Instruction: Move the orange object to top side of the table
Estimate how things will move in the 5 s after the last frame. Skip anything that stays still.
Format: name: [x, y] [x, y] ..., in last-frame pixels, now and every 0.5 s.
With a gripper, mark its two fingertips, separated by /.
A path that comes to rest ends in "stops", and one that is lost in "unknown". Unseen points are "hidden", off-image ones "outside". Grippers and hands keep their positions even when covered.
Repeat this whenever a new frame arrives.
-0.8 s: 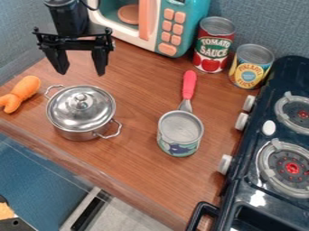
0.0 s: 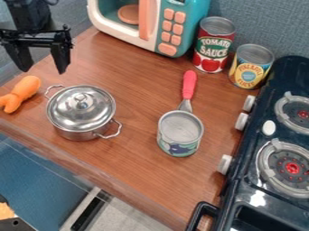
orange plush shrimp: [20, 93] [20, 93] [20, 93] [19, 93] [21, 94] [22, 94] [36, 57] [94, 53] [137, 63] [147, 76] [149, 78]
black robot gripper: [26, 71]/[62, 73] [5, 74]/[42, 80] [0, 81]/[32, 92] [0, 92]/[32, 101] [6, 102]/[31, 108] [11, 102]/[30, 107] [27, 68]/[46, 73] [85, 63]/[103, 68] [128, 72]/[145, 77] [136, 85]/[154, 90] [134, 88]/[156, 95]

